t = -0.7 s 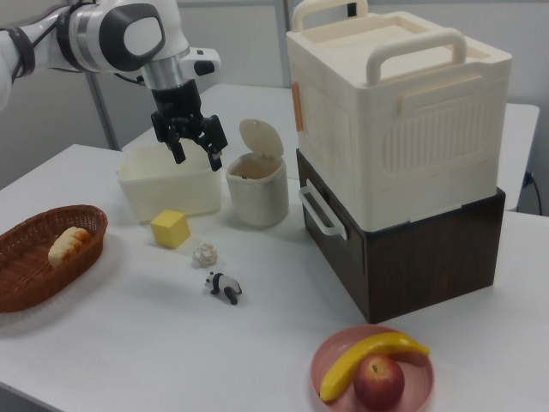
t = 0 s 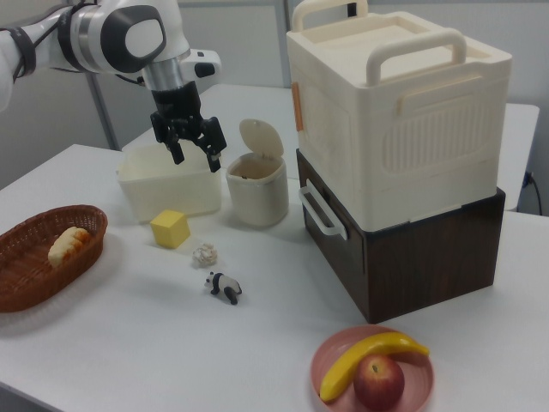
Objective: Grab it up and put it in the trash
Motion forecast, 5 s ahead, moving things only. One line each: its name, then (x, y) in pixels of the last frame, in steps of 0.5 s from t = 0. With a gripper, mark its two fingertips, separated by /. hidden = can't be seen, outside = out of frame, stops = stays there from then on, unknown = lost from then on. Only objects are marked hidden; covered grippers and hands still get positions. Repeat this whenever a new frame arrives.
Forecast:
crumpled white paper ball: (205, 255) (205, 255) (205, 255) (205, 255) (205, 254) (204, 250) (204, 245) (217, 222) (244, 183) hidden hidden
gripper: (216, 170)/(183, 164) (216, 173)/(184, 167) (215, 181)/(181, 175) (216, 187)/(181, 182) (216, 221)/(182, 217) (218, 244)/(185, 241) (209, 261)/(193, 260) (215, 227)/(211, 227) (239, 153)/(230, 154) (258, 150)/(226, 148) (236, 175)/(204, 172)

